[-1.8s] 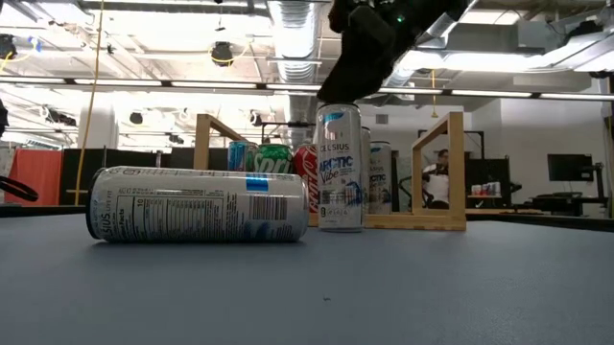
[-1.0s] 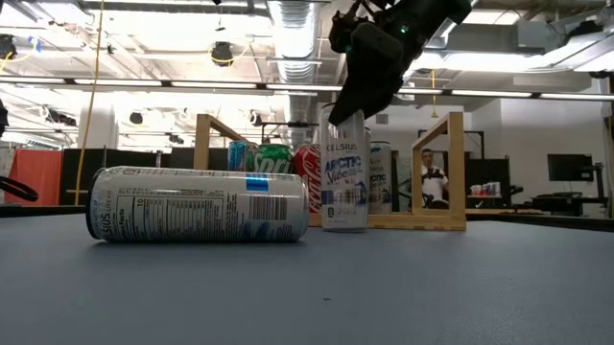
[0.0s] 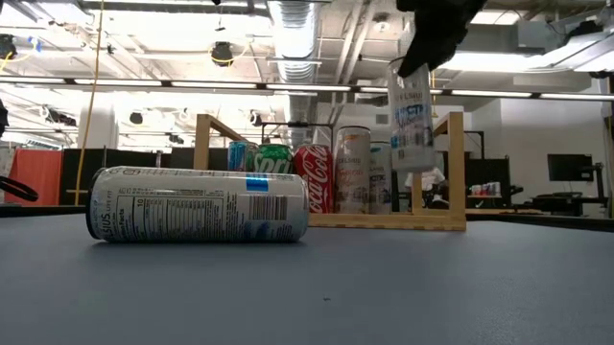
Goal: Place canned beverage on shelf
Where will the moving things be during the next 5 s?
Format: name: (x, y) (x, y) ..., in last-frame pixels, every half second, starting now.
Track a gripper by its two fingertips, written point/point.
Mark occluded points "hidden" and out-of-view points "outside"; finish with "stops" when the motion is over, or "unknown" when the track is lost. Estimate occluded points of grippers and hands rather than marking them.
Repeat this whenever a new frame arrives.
white Celsius Arctic Vibe can: (411, 115) (393, 137) (390, 154) (386, 171) (386, 175) stops
robot's left gripper: outside outside outside outside outside outside outside outside outside outside (189, 94)/(185, 64)
robot's right gripper: (398, 77)/(401, 85) (387, 99)/(391, 104) (385, 126)/(387, 130) (380, 140)/(382, 142) (380, 143)/(381, 146) (383, 149)/(385, 151) (390, 125)/(394, 126) (401, 101)/(408, 103) (395, 60)/(393, 67) (401, 45)/(398, 62) (408, 48)/(401, 67)

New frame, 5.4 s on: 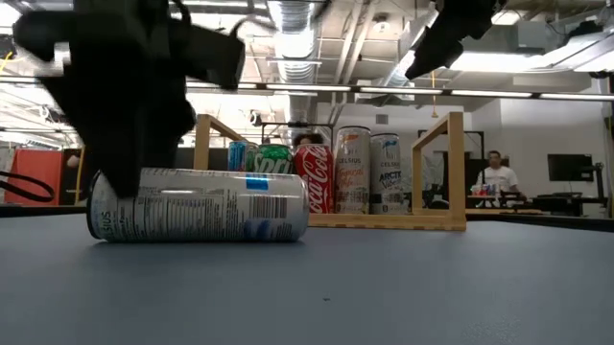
white Celsius Arctic Vibe can: (198, 204) (196, 205) (111, 116) (65, 24) hidden hidden hidden hidden hidden hidden hidden
robot's left gripper: (175, 181)/(147, 171) (166, 199)/(148, 194) (57, 89)/(21, 42) outside outside outside outside outside outside outside outside
robot's right gripper: (416, 57)/(408, 75) (423, 64)/(416, 82) (433, 71)/(424, 88) (433, 72)/(424, 88) (432, 70)/(422, 86) (434, 81)/(423, 96) (433, 81)/(423, 95) (433, 81)/(422, 95) (433, 81)/(423, 95) (399, 23)/(386, 48) outside

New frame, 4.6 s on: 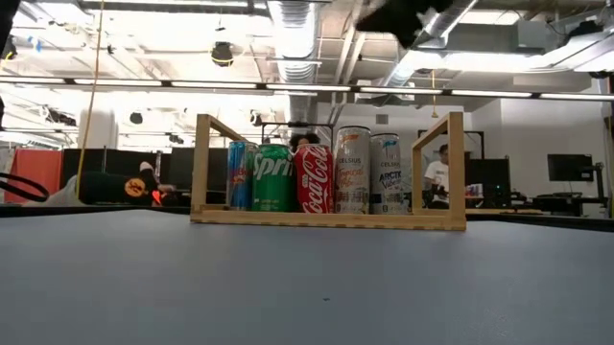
white Celsius Arctic Vibe can: hidden hidden hidden hidden hidden hidden hidden hidden (2, 56) (44, 144) (88, 202)
robot's left gripper: outside outside outside outside outside outside outside outside outside outside (170, 111)/(170, 111)
robot's right gripper: outside/(362, 29) outside outside outside outside outside outside outside outside outside outside

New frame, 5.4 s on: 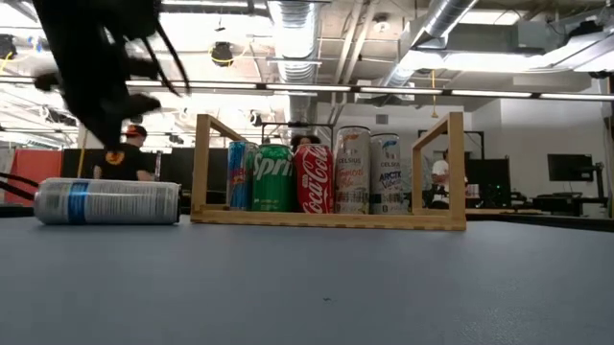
white Celsius Arctic Vibe can: (107, 201) (107, 201) (83, 202) (56, 202) (29, 201) (4, 201) (65, 203) (236, 210) (285, 204) (304, 195) (323, 186)
robot's left gripper: (122, 138)/(122, 138) (138, 167)/(138, 167) (117, 57)/(117, 57) (16, 50)/(16, 50) (27, 45)/(27, 45) outside (1, 168)/(1, 168) (59, 167)/(59, 167) (70, 163)/(70, 163) (85, 158)/(85, 158) (105, 133)/(105, 133)
robot's right gripper: outside outside outside (80, 72)/(102, 120) (107, 228)/(138, 230) (146, 36)/(166, 96) outside/(149, 12) (277, 124)/(205, 131) (329, 266)/(262, 253) (355, 208)/(322, 186) (353, 170)/(314, 150)

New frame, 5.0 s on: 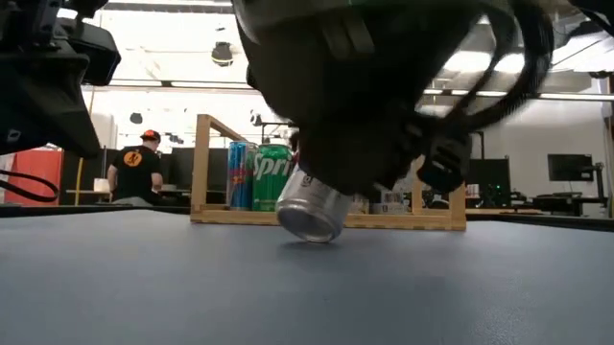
white Celsius Arctic Vibe can: (323, 186) (325, 177) (335, 184) (355, 203) (366, 206) (372, 208) (370, 208) (369, 208) (372, 208) (381, 208) (410, 150)
robot's left gripper: (105, 133)/(105, 133) (199, 47)/(199, 47) (256, 33)/(256, 33) (251, 49)/(251, 49) (252, 20)/(252, 16) outside outside outside outside outside outside
robot's right gripper: (353, 170)/(314, 150) (353, 174)/(318, 148) (356, 183)/(321, 162) (350, 229)/(298, 186) (378, 160)/(351, 147) outside/(409, 27) (383, 88)/(449, 91) (357, 155)/(409, 168) (360, 213)/(410, 230) (383, 221)/(423, 234) (382, 134)/(411, 140)

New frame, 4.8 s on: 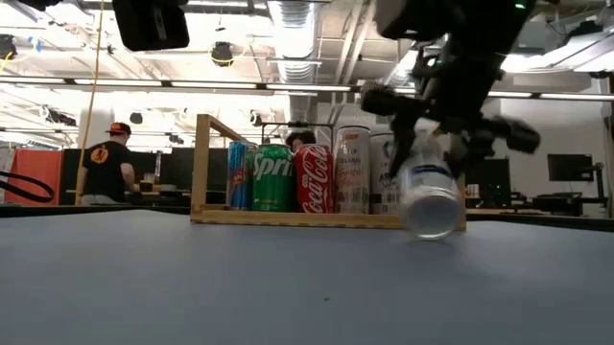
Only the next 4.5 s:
white Celsius Arctic Vibe can: (425, 183) (389, 100) (368, 136) (355, 158) (357, 157) stops
robot's left gripper: outside outside (246, 25)/outside (242, 40)/outside (240, 35)/outside (218, 15)/outside (227, 25)/outside (231, 29)/outside (231, 31)/outside (228, 43)/outside
robot's right gripper: (397, 178)/(432, 188) (363, 87)/(390, 90) (342, 105)/(373, 108) (317, 149)/(362, 150) (317, 103)/(365, 109) outside (394, 21)/(360, 38) (390, 63)/(342, 68) (398, 105)/(342, 108) (372, 109)/(341, 111)

